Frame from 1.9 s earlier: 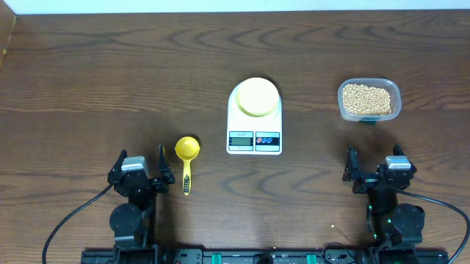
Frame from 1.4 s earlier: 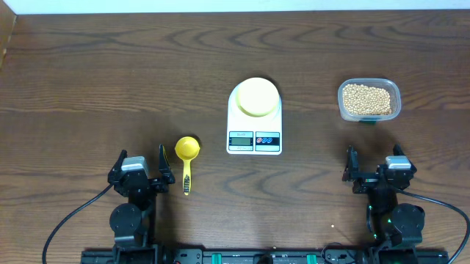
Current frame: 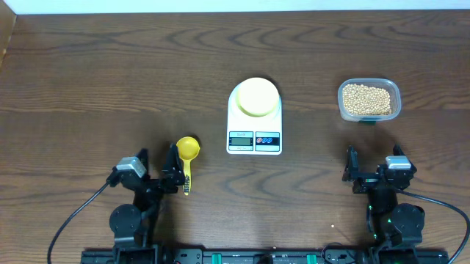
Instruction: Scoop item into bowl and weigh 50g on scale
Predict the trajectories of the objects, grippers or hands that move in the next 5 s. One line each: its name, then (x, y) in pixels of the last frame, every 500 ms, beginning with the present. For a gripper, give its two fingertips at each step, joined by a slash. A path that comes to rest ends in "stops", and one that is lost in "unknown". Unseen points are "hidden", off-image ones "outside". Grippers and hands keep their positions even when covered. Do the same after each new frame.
robot's left gripper: (146, 149)/(174, 147) (149, 137)/(176, 145) (154, 159)/(183, 150) (165, 178)/(192, 167) (169, 169)/(195, 160) (174, 177)/(197, 170) (179, 169)/(198, 164) (180, 168)/(196, 164) (184, 169)/(195, 166) (185, 170)/(193, 167) (188, 169)/(191, 168)

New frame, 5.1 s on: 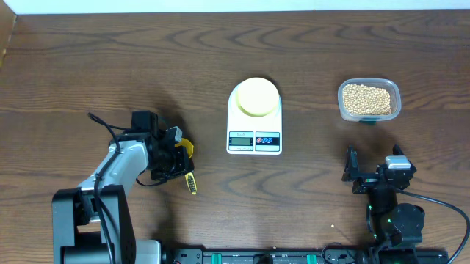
yellow measuring scoop: (185, 160) (186, 160) (189, 153) (210, 142) (213, 129) (209, 105) (207, 103) (210, 100) (220, 95) (239, 90) (262, 93)
robot's left gripper: (188, 169)/(191, 168) (191, 168)/(192, 168) (197, 159)/(198, 159) (214, 148)/(215, 147) (218, 134)/(218, 134) (213, 112)/(213, 112) (213, 110)/(213, 110) (210, 105)/(210, 104) (227, 100)/(227, 100) (247, 96)/(247, 96) (272, 99)/(272, 99)
robot's right gripper: (350, 148)/(392, 147) (350, 148)/(392, 147) (350, 148)/(392, 147) (350, 148)/(392, 147) (350, 148)/(392, 147) (350, 148)/(392, 147) (350, 148)/(392, 147) (348, 147)/(388, 145) (335, 165)/(363, 139) (329, 138)/(351, 118) (324, 135)/(325, 135)

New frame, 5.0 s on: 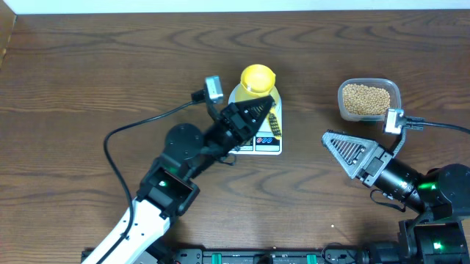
yellow measuring scoop: (262, 93) (287, 96) (299, 98) (302, 100) (305, 101) (308, 101) (308, 101) (309, 100) (310, 99) (311, 97) (319, 100)
robot's left gripper: (272, 99)/(272, 99) (297, 102)/(297, 102) (309, 104)/(310, 104) (315, 108)/(315, 108) (317, 107)/(318, 107) (319, 108)/(320, 108) (319, 108)/(320, 108) (319, 108)/(320, 108) (319, 108)/(319, 108) (314, 110)/(325, 107) (278, 111)/(303, 107)
robot's right gripper: (324, 135)/(325, 135) (325, 134)/(322, 140) (326, 133)/(322, 140) (326, 134)/(322, 139) (325, 134)/(322, 140) (324, 135)/(323, 139) (325, 133)/(324, 137) (319, 130)/(318, 133) (317, 128)/(316, 130) (317, 128)/(317, 128) (324, 127)/(324, 127)

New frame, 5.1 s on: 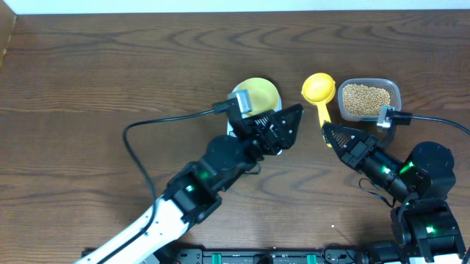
yellow measuring scoop: (321, 100) (316, 109) (298, 119) (269, 121) (267, 122) (262, 129) (262, 129) (266, 121) stops
robot's left gripper: (274, 110)/(300, 107) (233, 133)/(266, 134) (229, 127)/(265, 137) (239, 128)/(270, 127) (235, 124)/(259, 117) (241, 122)/(253, 117) (247, 118)/(248, 118) stops
robot's right gripper: (324, 127)/(324, 127) (321, 137)/(321, 137) (309, 147)/(309, 147) (284, 149)/(284, 149) (284, 150)/(284, 150) (280, 157)/(280, 157) (279, 157)/(279, 157) (270, 159)/(286, 150) (280, 139)/(292, 136) (282, 133)/(288, 132) (283, 133)/(284, 133)

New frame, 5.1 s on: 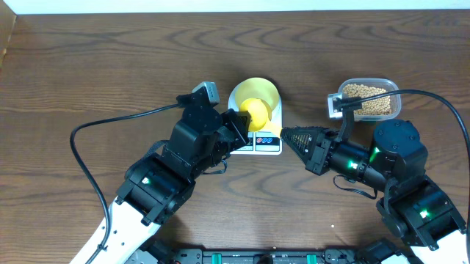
yellow measuring scoop: (266, 120) (278, 122) (298, 126) (311, 118) (319, 93) (327, 88) (330, 91) (332, 94) stops
robot's left gripper: (248, 115)/(249, 115) (237, 120)/(258, 109) (231, 130)/(255, 121) (232, 144)/(236, 143) (246, 136)/(247, 136) (257, 144)/(258, 144) (264, 146)/(265, 147) (262, 142)/(263, 143) (260, 137)/(261, 137) (259, 142)/(260, 142) (258, 136)/(259, 137)
robot's right gripper: (283, 133)/(284, 133) (288, 127)/(288, 127) (307, 126)/(307, 126) (315, 136)/(315, 136) (325, 101)/(325, 101) (329, 97)/(329, 97) (337, 95)/(337, 95) (338, 100)/(338, 100) stops

